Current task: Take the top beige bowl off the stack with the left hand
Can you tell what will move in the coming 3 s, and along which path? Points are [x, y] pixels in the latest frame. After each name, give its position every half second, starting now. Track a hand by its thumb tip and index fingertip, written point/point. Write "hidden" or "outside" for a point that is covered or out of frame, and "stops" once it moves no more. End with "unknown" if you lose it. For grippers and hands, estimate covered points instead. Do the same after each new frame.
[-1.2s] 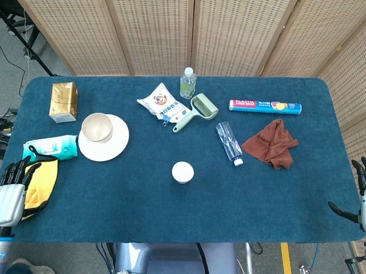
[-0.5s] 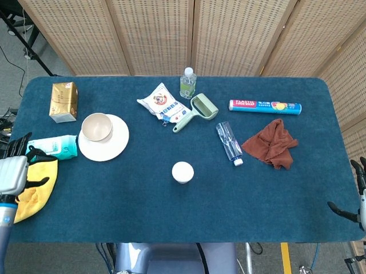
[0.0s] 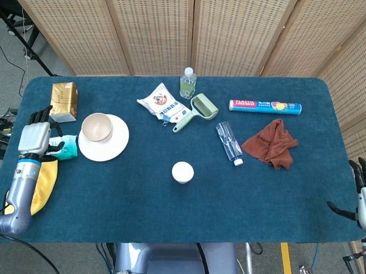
beige bowl: [97, 128] [97, 128] [97, 128] [96, 126] [93, 123] [102, 125] [118, 146]
left robot hand: [63, 143]/[61, 135] [79, 140]/[77, 134] [86, 140]/[84, 134] [89, 140]/[88, 135] [90, 139]/[90, 135] [98, 142]/[97, 139] [111, 162]/[111, 159]

